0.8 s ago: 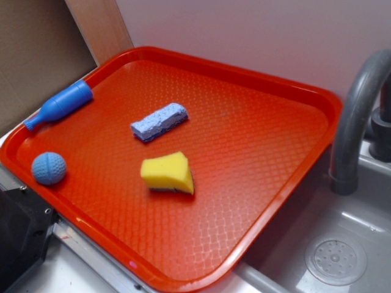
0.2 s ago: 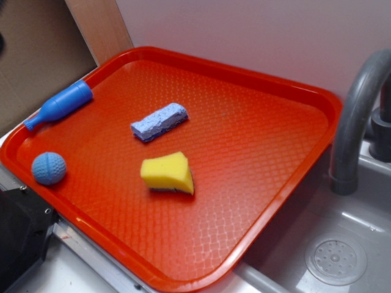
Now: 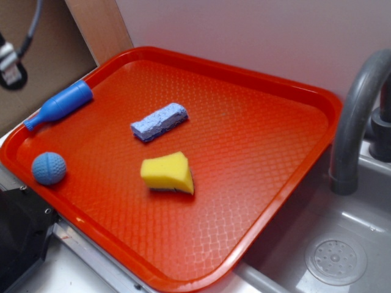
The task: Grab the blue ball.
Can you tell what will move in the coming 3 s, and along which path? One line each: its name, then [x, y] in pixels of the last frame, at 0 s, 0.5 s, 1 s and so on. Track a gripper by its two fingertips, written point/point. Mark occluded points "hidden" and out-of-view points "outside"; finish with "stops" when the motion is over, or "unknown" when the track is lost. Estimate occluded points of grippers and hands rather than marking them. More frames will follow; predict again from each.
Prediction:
blue ball: [49, 168] [49, 168] [49, 168] [49, 168] [51, 169] [45, 142] [35, 74]
black robot gripper: [15, 84]/[0, 55] [28, 128]/[0, 99] [45, 165]/[0, 136] [70, 183]/[26, 153] [75, 186]/[36, 160] [71, 158]/[27, 131] [67, 87]/[15, 58]

